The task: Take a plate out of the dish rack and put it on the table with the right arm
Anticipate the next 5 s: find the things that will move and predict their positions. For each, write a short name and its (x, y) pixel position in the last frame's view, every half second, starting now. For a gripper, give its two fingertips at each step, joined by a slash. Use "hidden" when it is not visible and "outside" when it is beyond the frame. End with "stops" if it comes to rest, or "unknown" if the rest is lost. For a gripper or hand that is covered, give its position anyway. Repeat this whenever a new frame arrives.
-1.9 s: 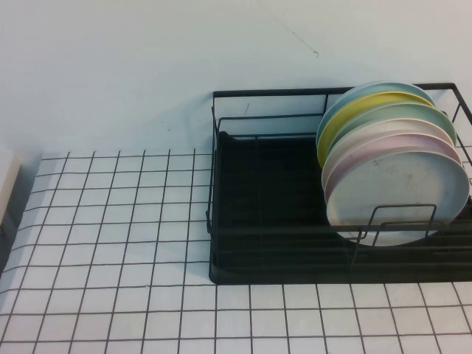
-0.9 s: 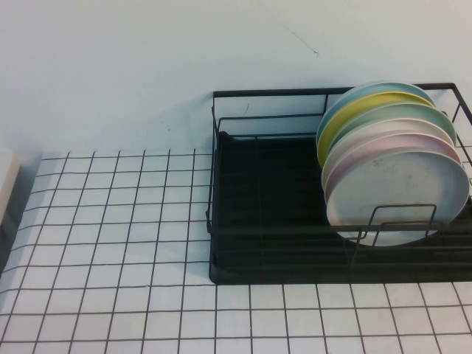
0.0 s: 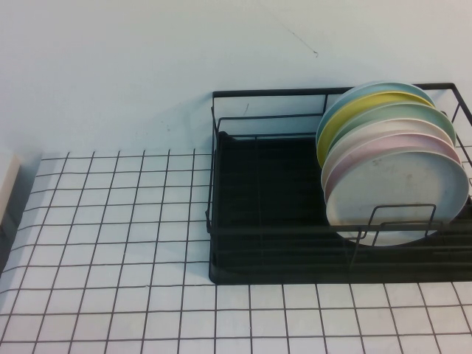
pale grey-blue plate: (398, 198) (398, 198) (398, 198) (398, 198) (398, 198) (398, 198) (398, 198) (398, 198) (398, 198) (398, 197) (389, 173)
right gripper: outside outside outside outside outside outside outside (457, 206)/(471, 179) (442, 189)/(459, 159) (434, 165)/(445, 149) (435, 140)/(441, 137)

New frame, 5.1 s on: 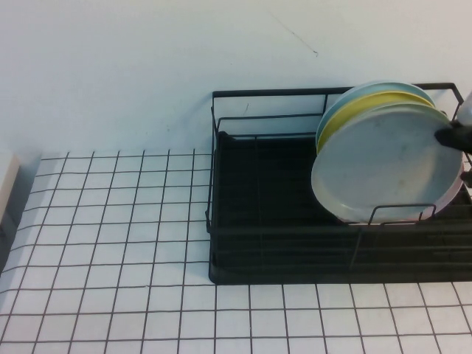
pale grey-blue plate: (387, 167) (396, 162) (403, 267) (396, 330) (395, 344) stops
right gripper: (435, 135)/(441, 135) (457, 120)/(461, 125) (464, 231)/(467, 237) (453, 331)/(457, 339) (454, 330)/(459, 341) (439, 310)/(450, 323) outside outside outside outside outside

